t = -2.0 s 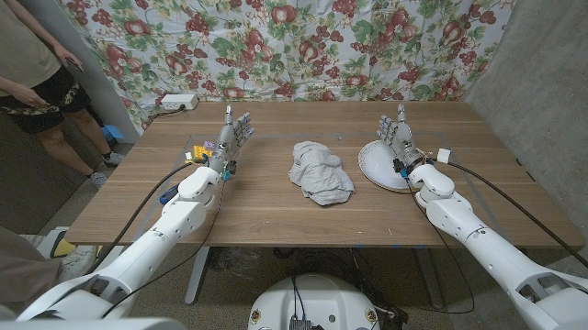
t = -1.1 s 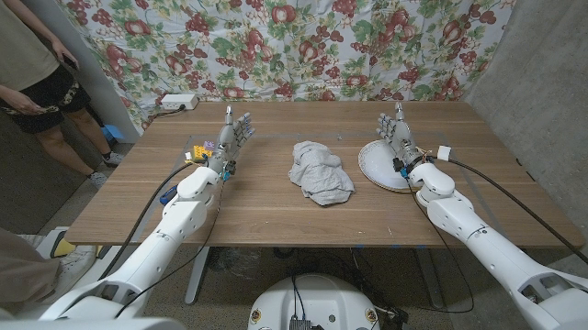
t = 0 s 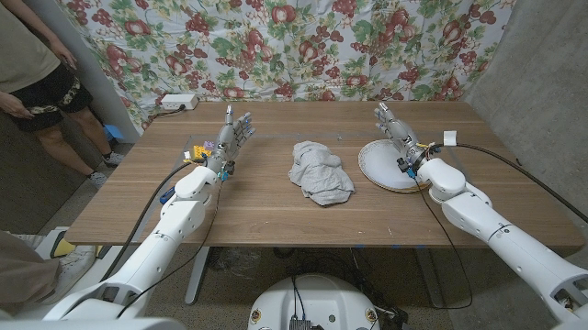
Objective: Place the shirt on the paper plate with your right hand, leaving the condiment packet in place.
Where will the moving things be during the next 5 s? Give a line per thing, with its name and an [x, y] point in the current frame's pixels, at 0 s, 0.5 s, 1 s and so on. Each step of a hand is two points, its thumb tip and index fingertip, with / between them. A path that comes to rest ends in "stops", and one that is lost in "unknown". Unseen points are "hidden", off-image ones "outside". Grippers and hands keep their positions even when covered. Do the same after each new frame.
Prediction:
right robot hand: [381, 104]/[376, 110] [375, 105]/[377, 110] [368, 106]/[372, 104] [362, 108]/[369, 102] [356, 110]/[366, 100] [351, 112]/[362, 99] [344, 115]/[356, 100] [336, 118]/[351, 100] [333, 122]/[345, 100] [331, 125]/[339, 101] [327, 129]/[332, 102]
human hand on the right: [63, 62]/[75, 69] [52, 52]/[63, 60] [40, 44]/[49, 52] [47, 48]/[58, 56] [49, 48]/[61, 57] [47, 46]/[57, 54] outside outside outside outside outside

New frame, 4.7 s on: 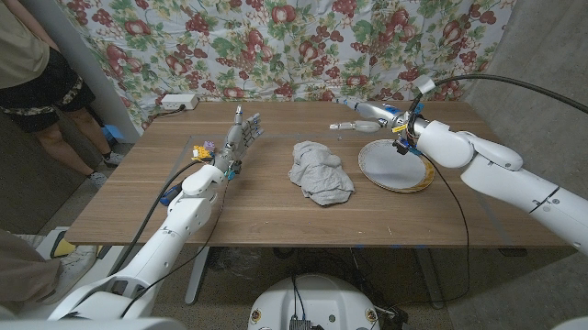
right robot hand: [330, 126]/[336, 101] [326, 131]/[329, 103] [322, 135]/[323, 106] [319, 139]/[318, 109] [315, 142]/[313, 112] [312, 146]/[310, 115] [310, 149]/[309, 119] [309, 152]/[308, 122] [309, 154]/[308, 124] stops

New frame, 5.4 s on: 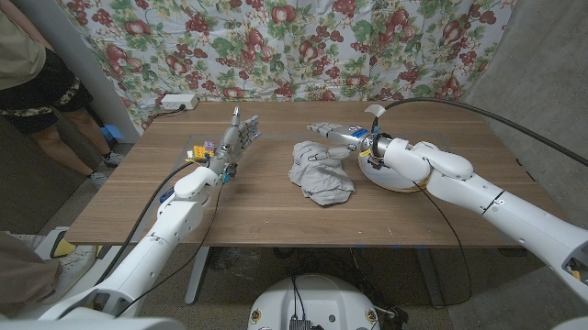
right robot hand: [308, 159]/[307, 127] [307, 161]/[306, 130] [305, 163]/[305, 133] [305, 166]/[304, 137] [305, 170]/[302, 141] [304, 173]/[301, 145] [303, 176]/[301, 149] [304, 178]/[300, 153] [305, 179]/[298, 155] stops

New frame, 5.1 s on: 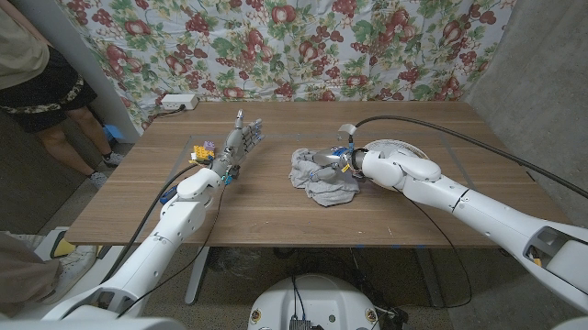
crumpled grey shirt: [324, 178] [325, 178] [326, 178] [326, 178] [324, 175] [324, 171] [324, 168] [326, 162] [328, 156] [330, 150] [334, 144]
right robot hand: [310, 178]/[300, 159] [312, 177]/[302, 161] [314, 177]/[304, 162] [314, 176]/[304, 162] [312, 170]/[302, 157] [311, 165]/[301, 153] [310, 161]/[300, 148] [311, 156]/[302, 143] [314, 149]/[304, 136] [316, 143]/[305, 129] [322, 135]/[310, 122]

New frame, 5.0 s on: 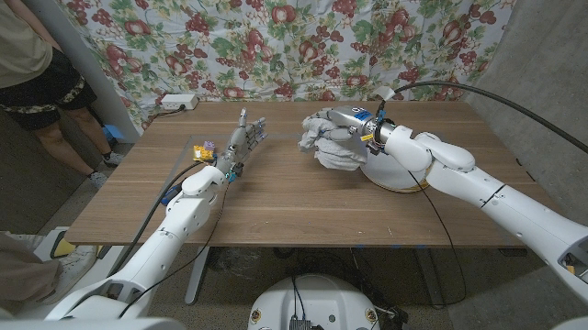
crumpled grey shirt: [334, 144] [338, 140] [343, 135] [348, 130] [356, 126] [364, 124] [374, 123] [382, 124] [390, 126] [395, 130] [400, 134]
right robot hand: [322, 135]/[310, 122] [327, 130]/[315, 117] [332, 125]/[321, 112] [338, 120]/[328, 107] [346, 116]/[336, 102] [354, 112]/[345, 100] [364, 110]/[357, 98] [374, 111]/[367, 98] [383, 112]/[378, 99] [388, 116]/[383, 103] [392, 119]/[389, 107]

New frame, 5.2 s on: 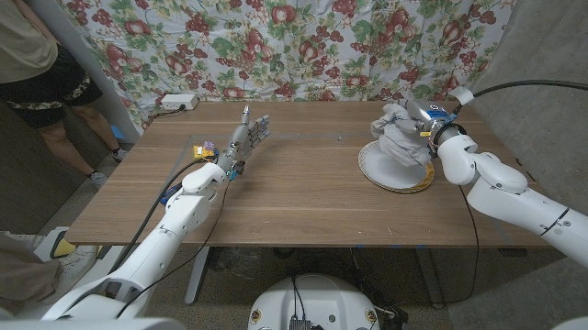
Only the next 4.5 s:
crumpled grey shirt: [401, 136] [402, 140] [403, 144] [402, 148] [400, 152] [398, 156] [397, 159] [396, 161] stops
right robot hand: [394, 121]/[391, 109] [395, 125]/[392, 114] [396, 130]/[393, 118] [394, 134]/[392, 122] [392, 137]/[390, 126] [390, 140]/[389, 129] [390, 143]/[389, 132] [389, 146]/[389, 134] [389, 149]/[389, 136] [389, 151]/[389, 137]

